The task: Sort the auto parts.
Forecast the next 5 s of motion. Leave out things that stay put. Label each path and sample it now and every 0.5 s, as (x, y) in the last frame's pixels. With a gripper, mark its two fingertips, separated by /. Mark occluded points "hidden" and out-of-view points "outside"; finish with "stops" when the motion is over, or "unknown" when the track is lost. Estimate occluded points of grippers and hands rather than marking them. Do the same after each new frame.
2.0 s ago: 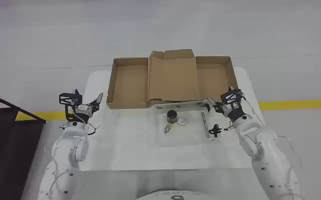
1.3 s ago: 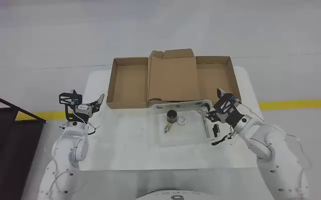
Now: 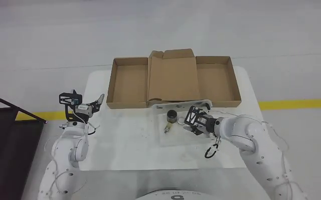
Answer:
silver metal ring: (182, 120) (182, 120) (182, 120) (182, 120) (182, 119) (183, 119) (185, 116) (191, 110) (194, 110) (210, 99) (214, 81)
robot's right gripper: (183, 131)/(191, 112) (174, 130)/(186, 105) (178, 122)/(187, 108) (180, 120)/(188, 108) (181, 120)/(188, 109) (182, 119)/(186, 113) (183, 115)/(183, 115) (191, 107)/(191, 106) (192, 106)/(192, 106) (210, 93)/(210, 93) (215, 78)/(215, 78)

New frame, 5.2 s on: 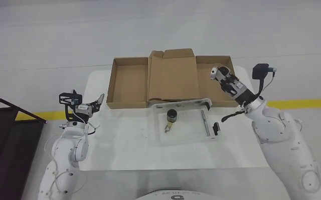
silver metal ring: (215, 73) (211, 73) (207, 72) (203, 74) (197, 79) (190, 85) (184, 91) (182, 94) (180, 97) stops
robot's left gripper: (72, 91)/(105, 95) (72, 91)/(105, 95) (129, 97)/(152, 119) (141, 98)/(156, 118) (158, 97)/(166, 114) (162, 90)/(174, 105) (170, 92)/(177, 100) (173, 94)/(178, 99) (173, 94)/(178, 100) (175, 96)/(178, 99) (175, 97)/(176, 97)
robot's right gripper: (214, 70)/(215, 70) (214, 69)/(214, 69) (207, 69)/(208, 69) (205, 71)/(205, 71) (196, 78)/(196, 78) (190, 84)/(191, 84) (185, 87)/(186, 87) (182, 91)/(183, 91) (179, 94)/(179, 94) stops

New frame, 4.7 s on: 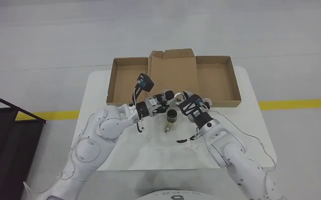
silver metal ring: (180, 97) (180, 97) (180, 97) (178, 99) (177, 100) (176, 100) (146, 86) (129, 82) (131, 89) stops
robot's left gripper: (175, 95)/(178, 99) (176, 97)/(176, 97) (169, 91)/(177, 102) (173, 93)/(178, 98) (175, 94)/(179, 99) (176, 96)/(178, 98) (146, 77)/(148, 78) (125, 82)/(127, 82) (126, 83)/(134, 84) (118, 81)/(141, 86) (119, 81)/(142, 85)
robot's right gripper: (179, 95)/(179, 94) (181, 93)/(181, 93) (182, 92)/(183, 92) (178, 96)/(179, 95) (178, 97)/(179, 96) (178, 98)/(179, 97) (175, 108)/(203, 87) (176, 107)/(204, 87) (178, 102)/(201, 87) (176, 106)/(206, 86) (173, 111)/(202, 89)

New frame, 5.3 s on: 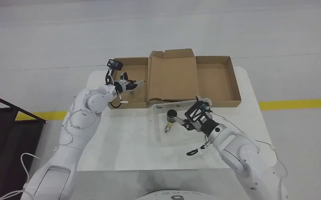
dark metal cylinder: (172, 116) (172, 116) (172, 116) (172, 116) (172, 116) (172, 117) (172, 117) (177, 120) (184, 119) (185, 110) (190, 98)
robot's right gripper: (172, 121)/(196, 97) (168, 131)/(187, 106) (167, 123)/(180, 110) (166, 115)/(180, 106) (170, 113)/(180, 107) (172, 113)/(179, 109) (174, 114)/(174, 113) (185, 119)/(185, 119) (187, 118)/(187, 118) (190, 100)/(190, 100) (194, 95)/(194, 95)

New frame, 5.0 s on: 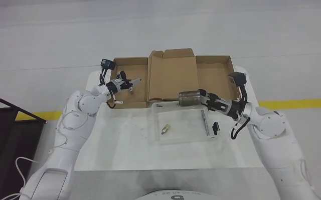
dark metal cylinder: (190, 98) (195, 97) (201, 99) (212, 84) (220, 72) (219, 79) (215, 83) stops
robot's right gripper: (194, 95)/(194, 95) (195, 93)/(195, 92) (206, 94)/(206, 94) (213, 79)/(213, 79) (230, 69)/(231, 69) (219, 80)/(220, 80) (213, 78)/(225, 82) (217, 64)/(224, 72) (219, 82)/(219, 81) (193, 106)/(203, 93) (177, 118)/(193, 99)

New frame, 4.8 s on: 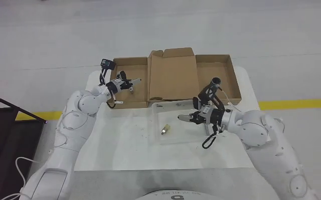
robot's left gripper: (124, 74)/(141, 80) (135, 82)/(152, 94) (141, 89)/(160, 104) (154, 109)/(174, 130) (159, 108)/(177, 131) (168, 108)/(186, 133) (167, 114)/(179, 135) (159, 111)/(174, 135) (161, 117)/(173, 138) (162, 119)/(172, 136) (167, 127)/(168, 129)
robot's right gripper: (178, 119)/(193, 100) (193, 104)/(208, 89) (204, 98)/(219, 85) stops

